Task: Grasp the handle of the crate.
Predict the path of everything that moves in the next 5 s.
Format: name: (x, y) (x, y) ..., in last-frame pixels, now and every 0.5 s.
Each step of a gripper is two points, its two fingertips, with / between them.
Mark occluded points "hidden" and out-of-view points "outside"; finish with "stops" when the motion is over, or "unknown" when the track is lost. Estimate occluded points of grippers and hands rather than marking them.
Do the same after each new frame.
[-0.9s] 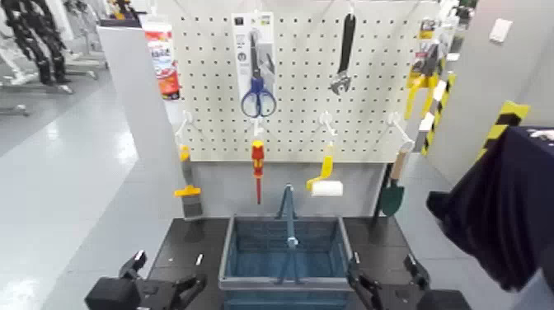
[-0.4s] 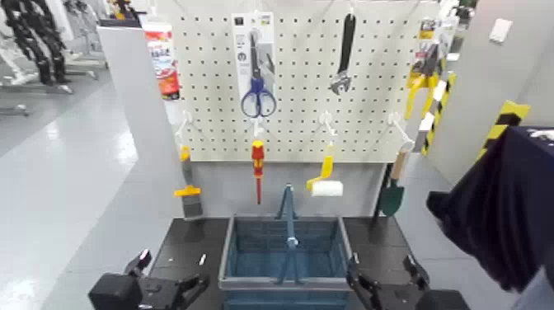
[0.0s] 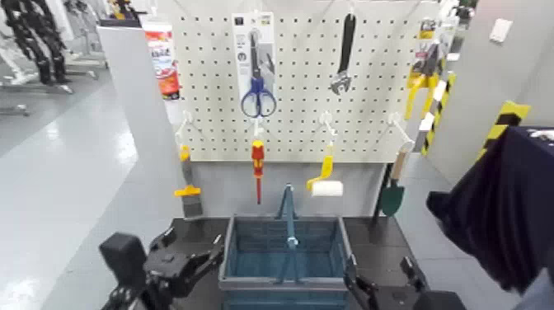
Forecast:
blue-gray crate with handle: (287, 259) (287, 259) (287, 259) (287, 259) (287, 259) (287, 259) (287, 259) (287, 259) (289, 258) (291, 262) (292, 273)
robot's left gripper: (175, 234)/(222, 241) (213, 222)/(245, 220) (241, 223)/(258, 209) (263, 221)/(272, 199) (278, 223)/(284, 196) (289, 226)/(293, 196) (293, 223)/(295, 199) (297, 211)/(298, 206) (298, 210)/(298, 208) (304, 215)/(304, 213) (306, 232)/(306, 230)

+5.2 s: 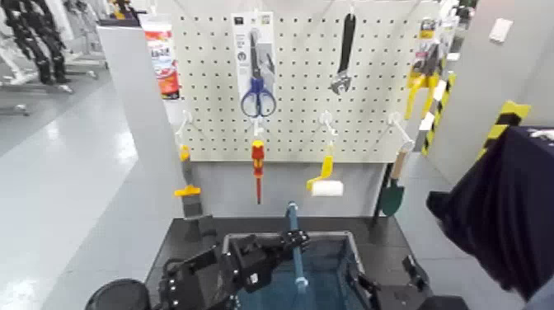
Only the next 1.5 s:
robot's left gripper: (305, 237)/(305, 235) (307, 250)/(307, 248) stops

